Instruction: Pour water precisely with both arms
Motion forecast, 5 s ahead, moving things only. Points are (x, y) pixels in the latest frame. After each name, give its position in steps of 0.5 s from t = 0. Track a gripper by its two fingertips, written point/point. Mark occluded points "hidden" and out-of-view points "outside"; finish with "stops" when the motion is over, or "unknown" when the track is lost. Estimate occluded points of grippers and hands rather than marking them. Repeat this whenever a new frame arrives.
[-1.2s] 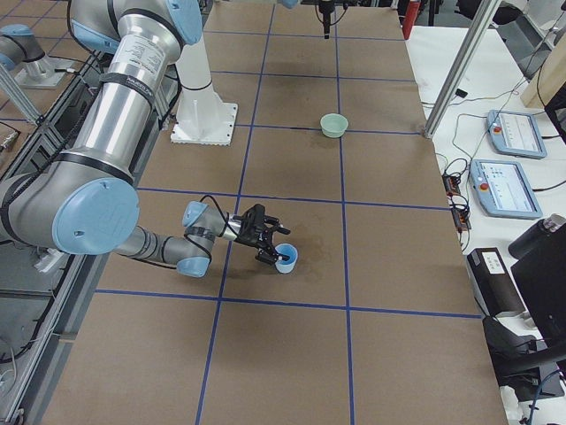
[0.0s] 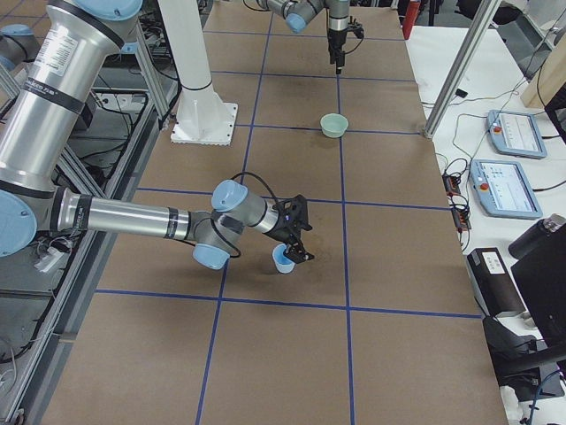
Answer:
light green bowl: (333, 125) (333, 125) (333, 125) (333, 125) (338, 120) (342, 112) (336, 77) (329, 46) (324, 40) (321, 41) (317, 42)
robot's left gripper: (328, 68)/(334, 77) (331, 94)/(337, 103) (325, 108)/(330, 117) (325, 115)/(329, 124) (327, 121)/(328, 123) (335, 109)/(335, 109) (332, 70)/(332, 70) (324, 41)/(324, 41) (318, 37)/(318, 38) (321, 41)/(321, 41) (312, 41)/(312, 41)
robot's right gripper: (311, 231)/(313, 257) (325, 228)/(329, 256) (331, 227)/(336, 256) (326, 234)/(332, 263) (325, 236)/(331, 264) (323, 236)/(329, 265) (317, 239)/(324, 268) (308, 248)/(315, 277) stops

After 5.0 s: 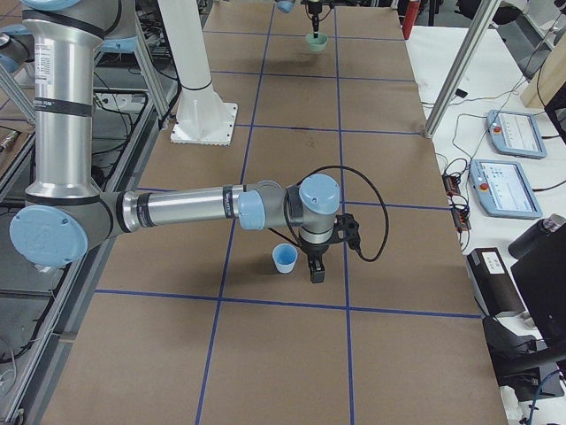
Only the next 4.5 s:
light green bowl: (317, 42) (308, 39) (303, 38) stops
robot's left gripper: (311, 41)/(311, 41) (301, 37)/(301, 38) (299, 36)/(299, 36) (301, 30)/(301, 34) (303, 24)/(302, 30) (315, 1)/(313, 10) outside outside stops

